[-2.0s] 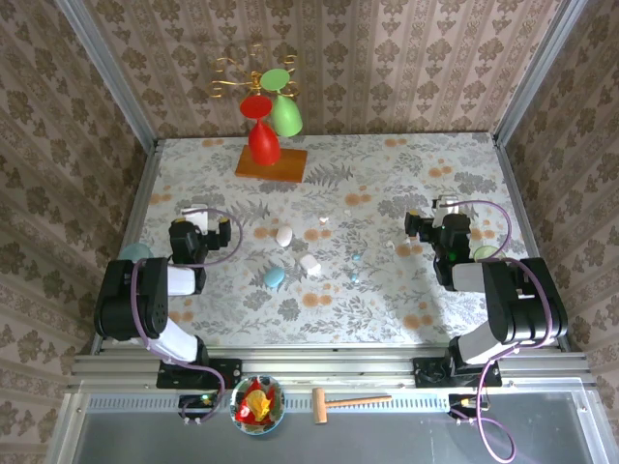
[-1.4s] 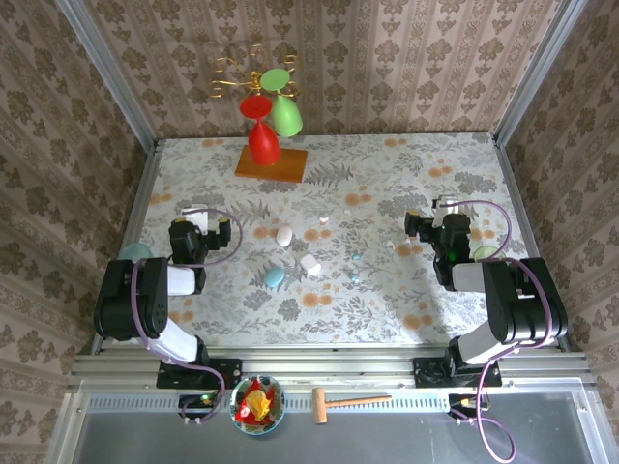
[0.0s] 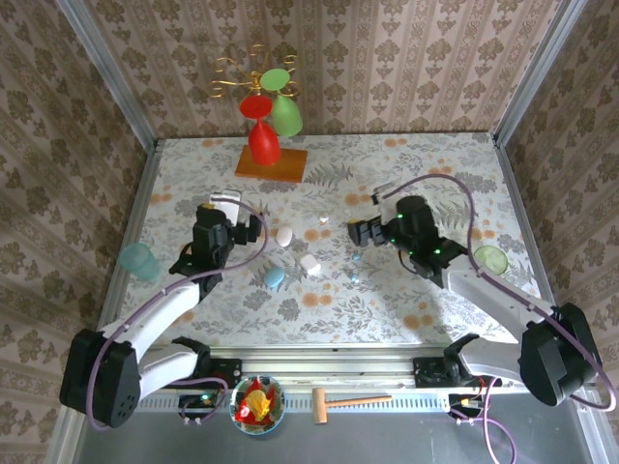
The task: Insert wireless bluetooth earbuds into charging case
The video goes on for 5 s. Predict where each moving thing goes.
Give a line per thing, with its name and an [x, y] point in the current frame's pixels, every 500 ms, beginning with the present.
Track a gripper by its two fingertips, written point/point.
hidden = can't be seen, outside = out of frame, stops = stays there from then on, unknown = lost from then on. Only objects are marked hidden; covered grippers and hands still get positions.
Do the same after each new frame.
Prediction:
white earbud charging case: [309, 264] [309, 264] [309, 264] [309, 264] [313, 262] [329, 244] [347, 217] [348, 211] [350, 205] [345, 205] [337, 209]
left gripper: [258, 213]/[204, 204] [260, 232]/[207, 228] [255, 236]/[202, 234] [255, 234]/[201, 233] [258, 234]/[205, 231] [283, 231]/[235, 219] [328, 221]/[292, 202] [339, 217]/[313, 201] [350, 213]/[333, 200] [350, 214]/[338, 203] [342, 218]/[332, 207]
right gripper: [352, 219]/[395, 202] [301, 271]/[318, 242] [301, 274]/[315, 251] [300, 275]/[316, 255] [306, 269]/[318, 256] [325, 245]/[333, 235] [350, 223]/[348, 208] [352, 219]/[351, 202] [353, 214]/[354, 195] [349, 213]/[355, 192] [342, 214]/[355, 191]

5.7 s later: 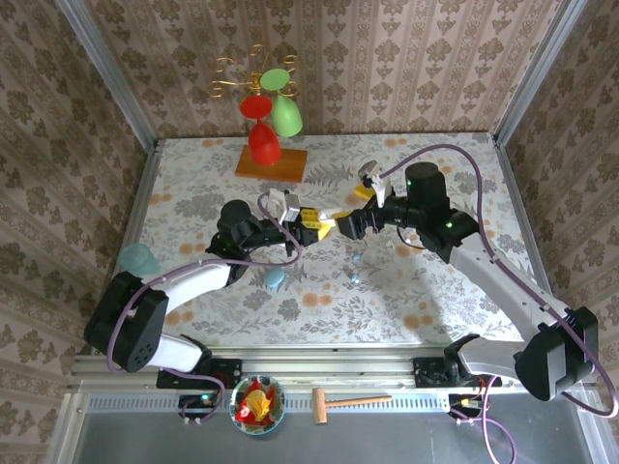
white earbud charging case: [326, 216] [324, 214] [322, 214] [319, 220] [318, 225] [320, 227] stops
left gripper: [332, 224]/[324, 213] [328, 224]/[321, 212] [324, 225]/[318, 214] [321, 231]/[315, 220] [319, 237]/[314, 225] [320, 238]/[316, 227] stops
right gripper: [331, 216]/[355, 189] [330, 209]/[353, 180] [348, 207]/[370, 181] [382, 221]/[403, 208] [396, 241]/[416, 240] [398, 245]/[417, 245] [398, 246]/[416, 246] [395, 245]/[414, 246] [394, 243]/[414, 245] [398, 244]/[414, 246] [400, 245]/[414, 247]

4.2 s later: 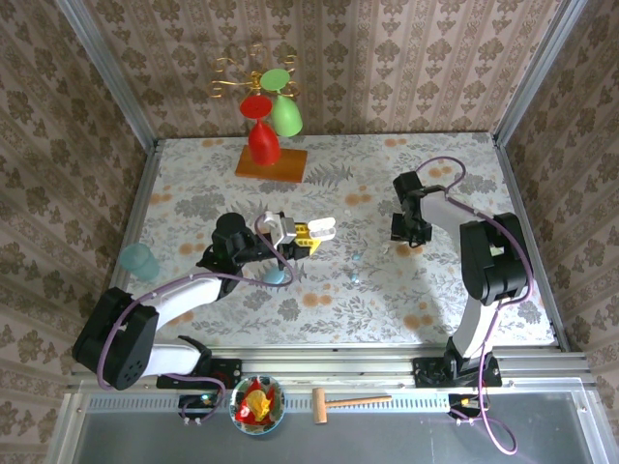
white earbud: hidden hidden hidden hidden [401, 244] hidden hidden hidden hidden [373, 278] [373, 278]
right gripper: [397, 242]/[415, 245] [399, 246]/[413, 247] [400, 245]/[415, 246] [396, 242]/[412, 245] [395, 243]/[410, 246] [392, 244]/[408, 246] [391, 245]/[408, 247] [389, 248]/[405, 250] [391, 252]/[406, 254] [403, 266]/[417, 268] [390, 271]/[405, 270]

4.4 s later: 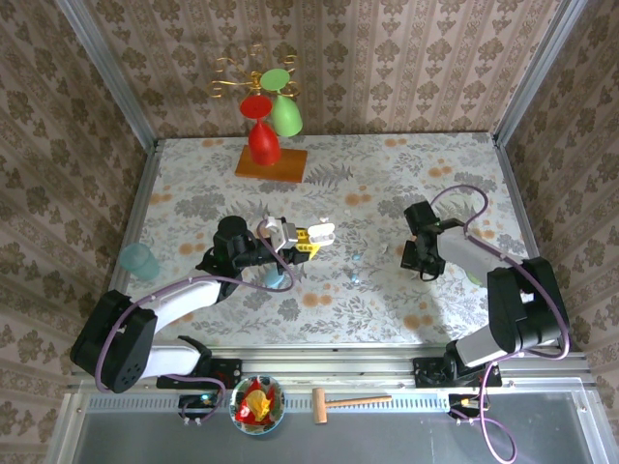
white earbud charging case: [321, 234] [320, 234] [319, 234] [318, 234] [317, 234] [316, 234] [313, 232] [307, 228] stops
left gripper: [321, 245]/[316, 234] [320, 245]/[315, 234] [319, 245]/[314, 234] [318, 246]/[313, 234] [317, 246]/[312, 234] [316, 246]/[311, 234] [313, 243]/[308, 232] [308, 239]/[302, 228] stops
right gripper: [405, 265]/[419, 268] [393, 270]/[407, 270] [380, 275]/[396, 272] [370, 279]/[387, 274] [370, 280]/[387, 277] [377, 280]/[393, 279] [384, 279]/[399, 278] [381, 276]/[396, 276] stops

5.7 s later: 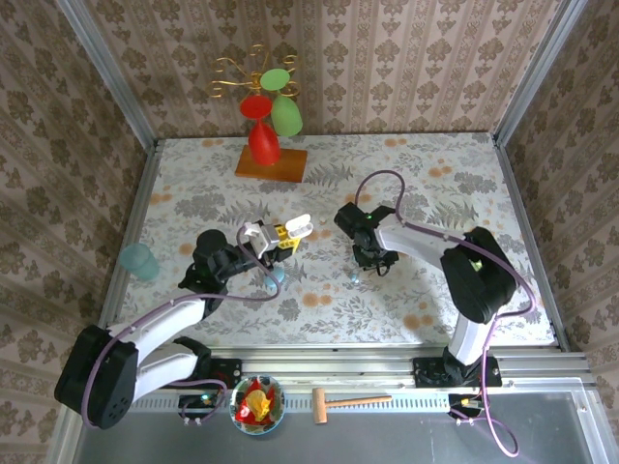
white earbud charging case: [299, 227] [299, 227] [299, 227] [299, 227] [301, 229] [305, 230] [307, 225] [309, 221] [307, 218] stops
white earbud: hidden hidden hidden hidden [344, 243] hidden hidden hidden hidden [310, 217] [309, 216]
left gripper: [301, 239]/[294, 228] [301, 239]/[294, 228] [301, 239]/[294, 228] [301, 239]/[294, 228] [302, 240]/[296, 229] [306, 241]/[300, 231] [309, 237]/[302, 227] [310, 233]/[304, 223] [309, 229]/[302, 219] stops
right gripper: [366, 269]/[370, 268] [365, 271]/[369, 270] [363, 265]/[366, 263] [359, 247]/[361, 244] [348, 241]/[349, 238] [343, 232]/[343, 228] [334, 221]/[335, 217] [319, 216]/[320, 212] [311, 214]/[312, 210] stops

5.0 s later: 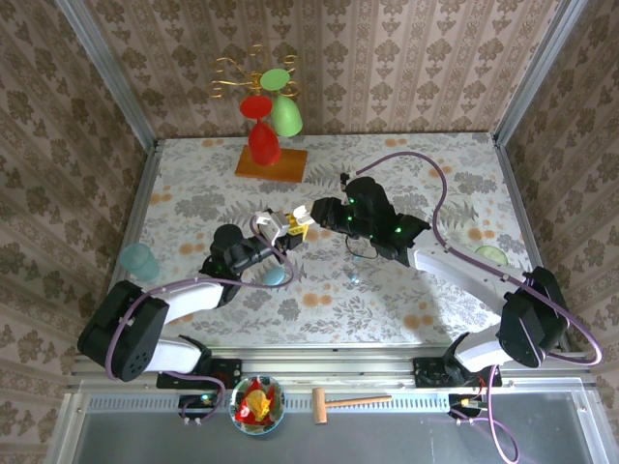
right gripper: [310, 216]/[311, 212] [309, 213]/[309, 209] [323, 214]/[324, 209] [315, 218]/[316, 213] [365, 223]/[368, 219] [381, 245]/[386, 244] [381, 249]/[390, 250] [373, 242]/[385, 245] [371, 244]/[384, 246] [372, 249]/[385, 250] [372, 252]/[385, 253]

